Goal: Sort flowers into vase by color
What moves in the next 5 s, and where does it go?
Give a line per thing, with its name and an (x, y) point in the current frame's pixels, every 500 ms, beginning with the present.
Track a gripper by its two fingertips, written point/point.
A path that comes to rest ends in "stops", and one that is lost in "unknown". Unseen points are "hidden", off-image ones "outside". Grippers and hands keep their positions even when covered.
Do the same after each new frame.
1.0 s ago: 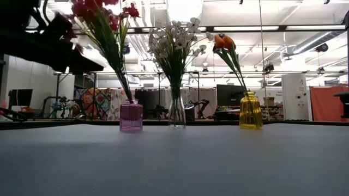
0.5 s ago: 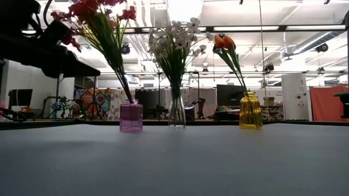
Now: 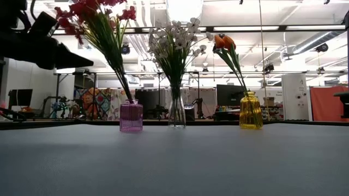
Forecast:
robot's right gripper: outside outside (274, 1)/(270, 6) (275, 31)/(273, 34) (274, 42)/(272, 44) stops

